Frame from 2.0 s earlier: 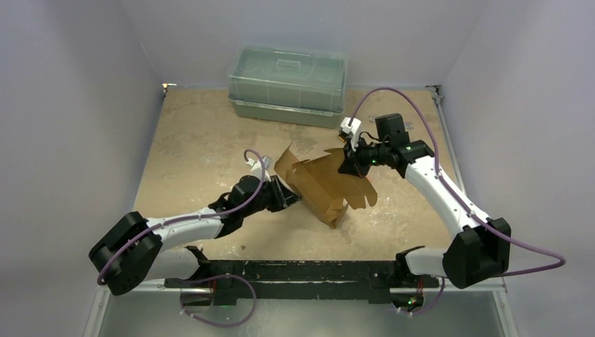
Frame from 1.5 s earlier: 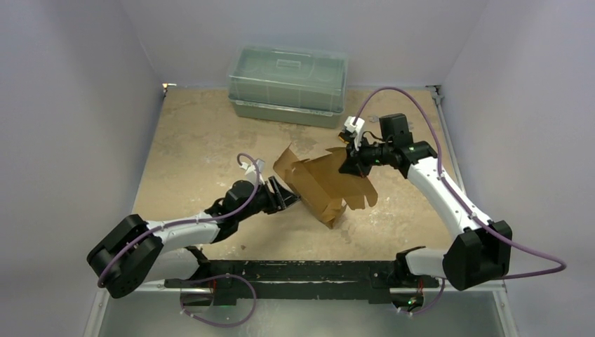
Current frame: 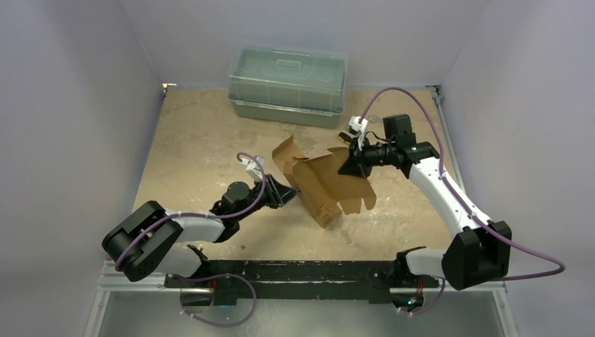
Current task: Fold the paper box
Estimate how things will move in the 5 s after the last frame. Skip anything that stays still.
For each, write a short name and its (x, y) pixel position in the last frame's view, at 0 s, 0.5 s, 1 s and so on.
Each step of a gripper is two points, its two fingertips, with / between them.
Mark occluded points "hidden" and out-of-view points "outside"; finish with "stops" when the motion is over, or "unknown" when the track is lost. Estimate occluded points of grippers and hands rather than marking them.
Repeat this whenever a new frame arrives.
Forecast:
brown cardboard box: (324, 181) (324, 184) (324, 187) (326, 191) (325, 191) (322, 192) (322, 190) (320, 200) (329, 201) (332, 193) (332, 182)
robot's left gripper: (296, 190)/(299, 190) (293, 189)/(296, 189) (295, 197)/(297, 196) (287, 204)/(291, 203) (272, 204)/(279, 201) (286, 208)/(291, 206) (290, 207)/(295, 204) (288, 207)/(293, 204) (288, 204)/(294, 200) (268, 198)/(279, 194) (256, 167)/(269, 163)
robot's right gripper: (338, 171)/(338, 171) (342, 170)/(342, 169) (338, 172)/(338, 171) (337, 168)/(337, 168) (336, 168)/(336, 168) (333, 172)/(333, 172) (330, 177)/(330, 177) (326, 183)/(326, 183) (334, 181)/(334, 181) (345, 168)/(345, 168) (351, 161)/(351, 161)

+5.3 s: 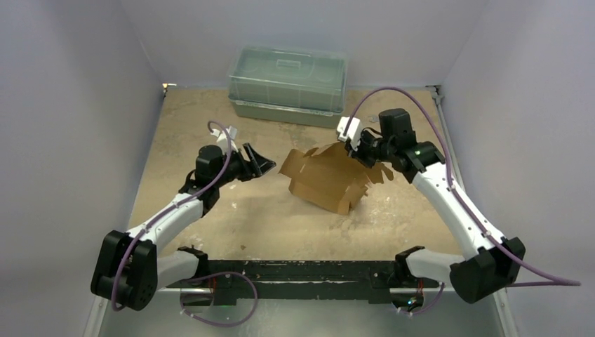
brown cardboard box: (332, 176) (324, 179) (319, 191) (313, 182) (314, 178) (311, 172) (307, 167) (306, 164) (308, 169) (306, 171) (308, 174)
robot's left gripper: (262, 166)/(274, 163) (258, 187)/(269, 182) (256, 166)/(269, 166) (266, 152)/(280, 165) (251, 147)/(271, 162) (263, 161)/(267, 164) (263, 158)/(264, 159) stops
robot's right gripper: (348, 153)/(348, 153) (333, 161)/(333, 161) (327, 170)/(327, 170) (324, 159)/(324, 159) (327, 155)/(327, 155) (326, 155)/(327, 155) (331, 155)/(333, 149) (332, 157)/(332, 156) (322, 157)/(322, 157) (315, 167)/(315, 167) (321, 165)/(321, 164)

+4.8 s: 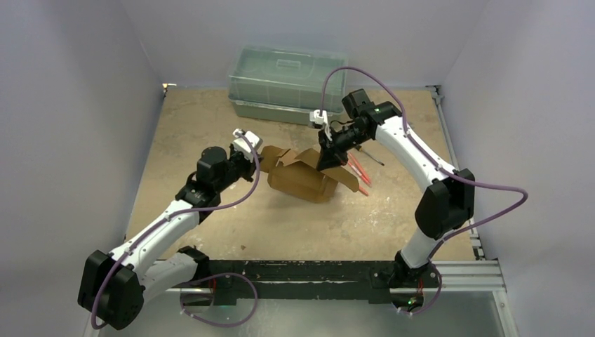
brown cardboard box: (307, 173) (310, 174) (309, 173) (310, 174) (311, 179) (312, 184) (315, 189) (316, 179) (317, 169) (311, 190) (310, 188)
robot's left gripper: (262, 156)/(263, 157) (264, 159)/(264, 160) (264, 159)/(265, 160) (267, 158)/(268, 159) (272, 160)/(279, 166) (246, 153)/(263, 157) (247, 175)/(254, 174) (246, 179)/(252, 177) (251, 182)/(255, 180) (253, 188)/(258, 186) (251, 184)/(261, 181)
robot's right gripper: (317, 168)/(317, 168) (325, 156)/(326, 150) (322, 158)/(322, 157) (321, 162)/(321, 161) (330, 154)/(330, 153) (339, 143)/(339, 143) (327, 165)/(327, 164) (330, 156)/(330, 156) (332, 152)/(332, 152) (323, 168)/(323, 168) (325, 166)/(325, 166)

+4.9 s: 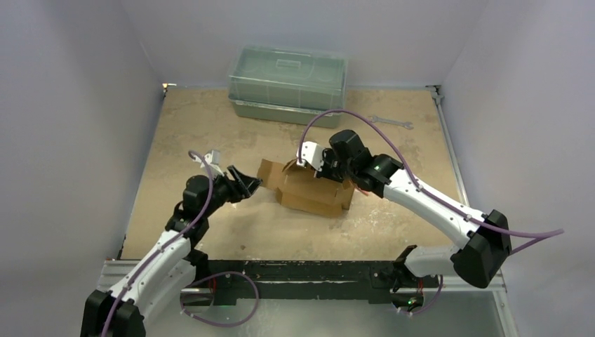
robot's left gripper: (251, 184)/(261, 180) (267, 204)/(269, 202) (272, 195)/(274, 194) (273, 198)/(275, 197) (273, 194)/(275, 193) (278, 199)/(280, 199) (282, 204)/(284, 203) (281, 188)/(285, 187) (274, 170)/(276, 169) (288, 173)/(289, 172) (272, 167)/(277, 166)

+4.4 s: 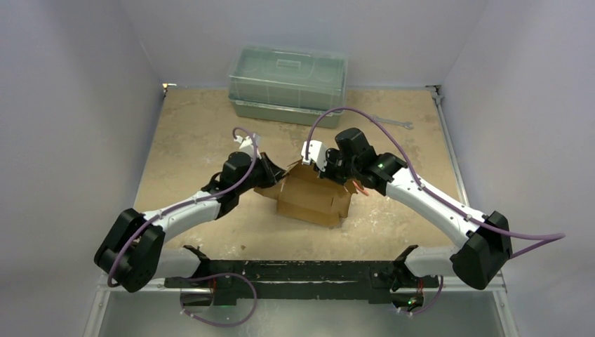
brown cardboard box: (311, 193) (314, 192) (318, 191) (322, 192) (325, 190) (328, 174) (329, 171) (330, 170) (326, 177) stops
robot's left gripper: (286, 172)/(287, 172) (278, 168)/(281, 167) (250, 172)/(265, 173) (267, 177)/(279, 178) (282, 180)/(283, 180) (290, 158)/(290, 158) (293, 152)/(294, 153) (288, 165)/(289, 166) (287, 174)/(288, 175) (286, 179)/(287, 180) (283, 180)/(284, 181)
robot's right gripper: (323, 172)/(323, 172) (327, 169)/(327, 169) (333, 169)/(333, 169) (337, 173)/(337, 173) (342, 174)/(342, 173) (344, 158)/(344, 158) (347, 149)/(347, 148) (341, 158)/(341, 158) (334, 171)/(334, 171) (327, 172)/(327, 172) (324, 174)/(324, 174)

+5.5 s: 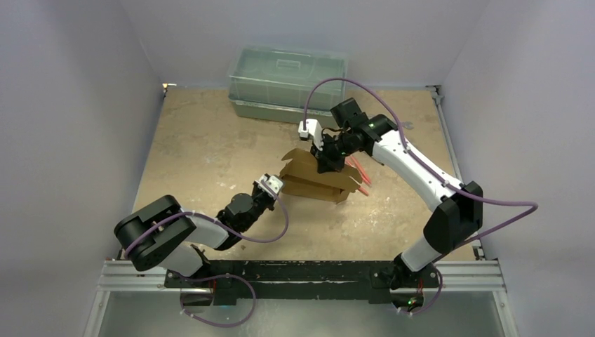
robot's left gripper: (281, 180)/(282, 181) (279, 180)/(281, 181) (279, 182)/(285, 186) (275, 181)/(288, 190) (245, 174)/(262, 177) (246, 163)/(261, 163) (271, 159)/(281, 162) (270, 169)/(280, 174) (274, 171)/(283, 177) (282, 171)/(290, 177) (282, 179)/(288, 182)

